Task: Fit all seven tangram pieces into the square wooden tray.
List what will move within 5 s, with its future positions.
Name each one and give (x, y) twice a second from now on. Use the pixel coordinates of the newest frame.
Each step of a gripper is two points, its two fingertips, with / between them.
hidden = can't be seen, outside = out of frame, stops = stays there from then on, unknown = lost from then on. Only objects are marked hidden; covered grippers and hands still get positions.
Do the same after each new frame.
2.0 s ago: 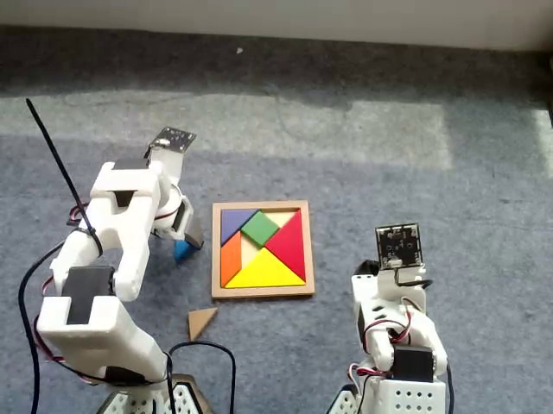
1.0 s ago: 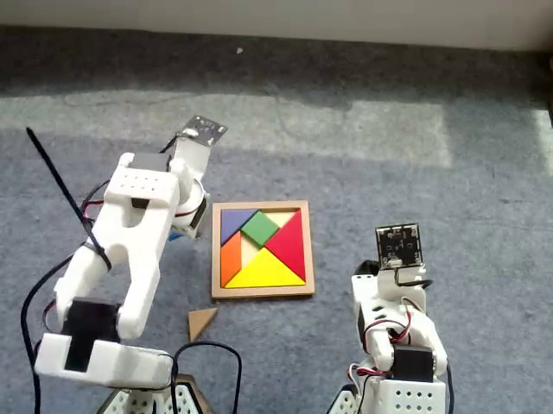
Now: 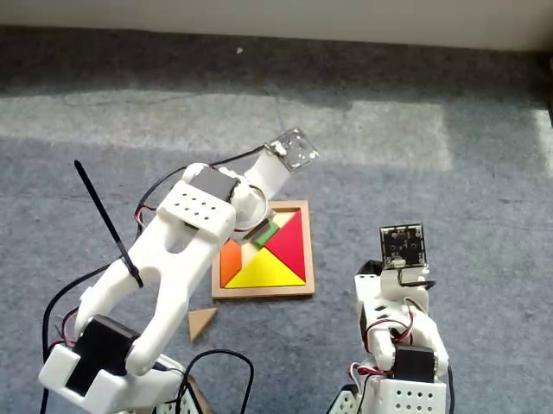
left gripper: (263, 227)/(251, 215) (268, 223)/(264, 208) (273, 226)/(272, 209) (278, 227)/(270, 209) (257, 228)/(240, 216) (235, 275)/(216, 260) (213, 321)/(192, 303) (200, 331)/(185, 315) (195, 318)/(182, 304) (204, 294)/(193, 280) (229, 275)/(221, 259)

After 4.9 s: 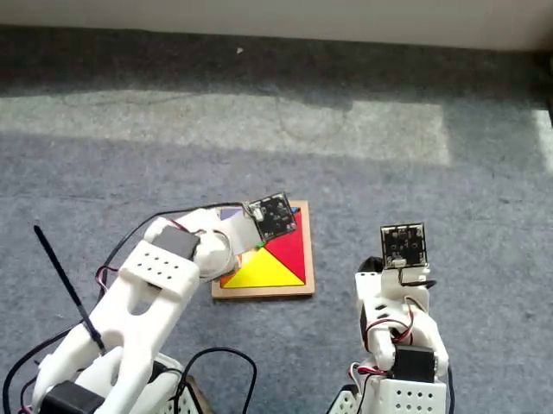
small tan triangle piece: hidden (242, 269) (238, 269) (237, 269) (239, 264) (245, 263) (249, 263) (248, 257) (250, 253) (249, 251) (249, 248)
left gripper: (226, 273)/(219, 257) (239, 283)/(229, 267) (226, 278)/(217, 263) (224, 278)/(215, 263) (229, 270)/(219, 256) (238, 264)/(227, 251) (243, 262)/(232, 249) (246, 257)/(235, 244) (245, 241)/(233, 230) (247, 238)/(234, 229) (256, 251)/(244, 241)

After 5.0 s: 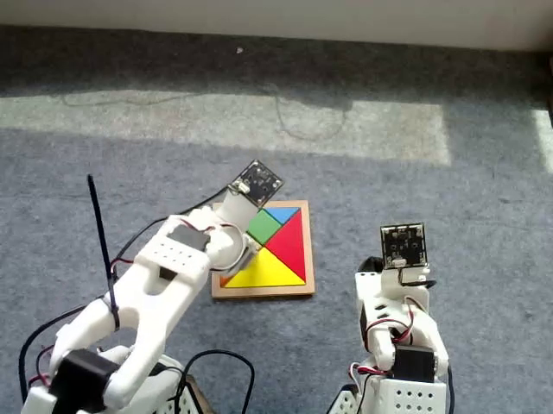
left gripper: (256, 251)/(244, 241) (239, 247)/(227, 238) (222, 244)/(210, 236) (198, 224)/(187, 220) (186, 220)/(176, 218) (188, 249)/(177, 246) (182, 284)/(172, 281) (177, 299)/(168, 296) stops
right gripper: (392, 261)/(382, 261) (392, 261)/(382, 261) (392, 261)/(382, 261) (392, 261)/(382, 261) (392, 261)/(382, 261) (376, 273)/(366, 275) (364, 287)/(354, 290) (365, 296)/(355, 298) stops

